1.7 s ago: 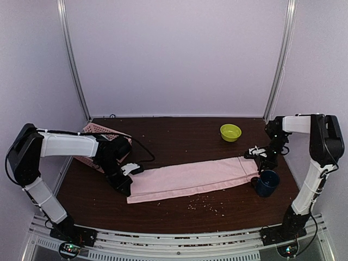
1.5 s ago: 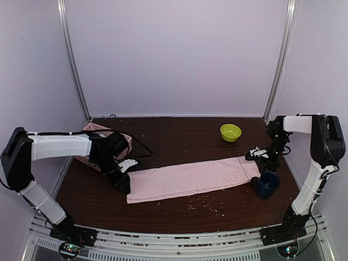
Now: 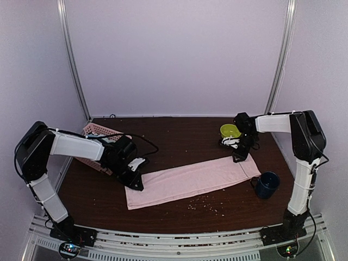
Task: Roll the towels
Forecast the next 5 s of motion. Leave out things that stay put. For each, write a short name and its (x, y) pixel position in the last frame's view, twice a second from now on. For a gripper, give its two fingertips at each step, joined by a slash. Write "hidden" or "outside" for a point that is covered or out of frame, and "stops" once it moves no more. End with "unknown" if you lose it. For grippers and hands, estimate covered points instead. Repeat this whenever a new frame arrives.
pink towel: (191, 181) (184, 182) (178, 183) (175, 183) (175, 183) (176, 182) (177, 182) (178, 181) (179, 181) (179, 181) (193, 175)
robot's left gripper: (140, 189)/(142, 190) (133, 194)/(135, 195) (122, 192)/(127, 194) (112, 148)/(131, 152) (134, 164)/(136, 165) (129, 178)/(129, 178) (126, 181)/(126, 181) (127, 174)/(130, 174) (128, 183)/(130, 184) stops
robot's right gripper: (235, 161)/(237, 156) (222, 162)/(224, 156) (224, 153)/(227, 148) (237, 135)/(246, 130) (235, 154)/(240, 152) (225, 157)/(228, 156) (228, 154)/(232, 152) (235, 155)/(241, 152) (234, 162)/(239, 160) (237, 160)/(238, 160) (251, 152)/(251, 151)

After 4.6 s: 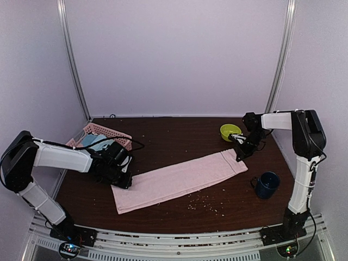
pink towel: (179, 181) (194, 175) (202, 170) (215, 165) (210, 166) (205, 167) (201, 169) (198, 171) (193, 173) (190, 175) (188, 175)
robot's left gripper: (128, 184)/(131, 184) (131, 182)/(133, 183) (133, 183)/(134, 183) (137, 182)/(139, 183) (139, 187)/(140, 188) (149, 186)/(150, 186) (155, 185)/(156, 186) (161, 185)/(162, 185) (159, 186)/(160, 186) stops
robot's right gripper: (239, 160)/(239, 160) (252, 150)/(252, 150) (257, 143)/(257, 142) (266, 138)/(267, 138) (251, 130)/(251, 130) (231, 141)/(231, 141) (209, 155)/(209, 155) (192, 163)/(193, 163) (177, 168)/(177, 168) (170, 175)/(170, 175) (165, 177)/(165, 177)

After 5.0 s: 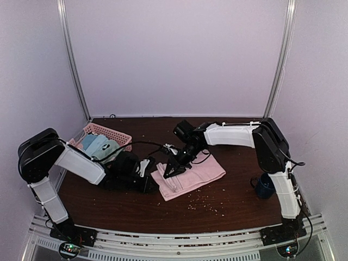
robot's left gripper: (158, 187)/(159, 187) (156, 188)/(157, 188) (146, 182)/(147, 182) (176, 180)/(176, 180) (168, 193)/(168, 193) (152, 169)/(152, 169) (158, 164)/(160, 164) (171, 155)/(173, 156) (183, 148)/(184, 148) (185, 137)/(189, 144) (187, 190)/(188, 197)
robot's right gripper: (165, 177)/(165, 177) (162, 179)/(166, 179) (174, 169)/(177, 168) (203, 147)/(205, 146) (204, 156)/(205, 155) (214, 174)/(215, 173) (210, 158)/(212, 156) (213, 177)/(215, 175) (212, 189)/(213, 188) (221, 153)/(224, 149) (223, 143)/(235, 134)

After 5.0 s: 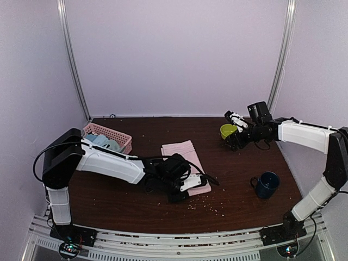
pink towel: (185, 170) (186, 170) (187, 171) (189, 173) (188, 174) (187, 175) (191, 176) (193, 176) (194, 176) (197, 179) (200, 181)
robot's left gripper: (186, 190)/(188, 198) (187, 191)/(188, 193) (189, 194)/(189, 194) (189, 196)/(189, 196) (189, 195)/(189, 195) (176, 186)/(181, 190) (177, 190)/(179, 202) (189, 195)/(188, 206) (194, 192)/(193, 202) (196, 197)/(196, 200) (200, 206)/(200, 208)
robot's right gripper: (223, 144)/(235, 134) (223, 143)/(233, 134) (228, 155)/(231, 146) (213, 197)/(211, 185) (198, 199)/(197, 188) (193, 200)/(192, 199) (196, 199)/(196, 199) (197, 200)/(197, 200) (198, 200)/(198, 200) (200, 199)/(200, 199) (218, 148)/(218, 146)

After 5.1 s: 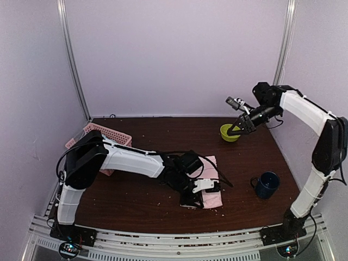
robot's left gripper: (202, 206)/(202, 208) (202, 207)/(202, 207) (202, 207)/(202, 208) (202, 207)/(202, 208) (201, 208)/(201, 208) (194, 205)/(195, 207) (166, 178)/(171, 188) (195, 186)/(195, 200) (195, 193)/(194, 204) (197, 197)/(197, 199) (194, 205)/(194, 207)
robot's right gripper: (227, 134)/(228, 133) (236, 174)/(234, 167) (214, 208)/(212, 198) (206, 208)/(205, 198) (204, 211)/(203, 202) (200, 206)/(199, 204) (201, 203)/(201, 202) (203, 198)/(203, 198) (204, 199)/(204, 199) (204, 194)/(205, 194) (210, 174)/(212, 172)

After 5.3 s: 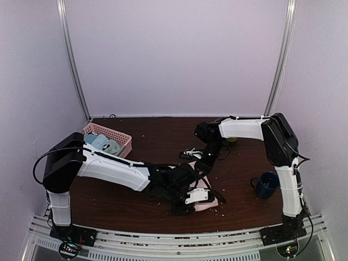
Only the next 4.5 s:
robot's left gripper: (193, 209)/(193, 211) (191, 206)/(191, 207) (190, 205)/(190, 205) (191, 205)/(191, 205) (190, 204)/(190, 205) (166, 167)/(171, 175) (192, 187)/(192, 201) (190, 191)/(189, 203) (191, 196)/(191, 200) (191, 211)/(191, 215)
robot's right gripper: (197, 179)/(198, 177) (207, 115)/(210, 111) (213, 192)/(209, 183) (204, 207)/(201, 196) (198, 204)/(198, 202) (199, 202)/(198, 201) (198, 198)/(198, 197) (199, 198)/(199, 197) (201, 190)/(201, 188) (200, 183)/(202, 179)

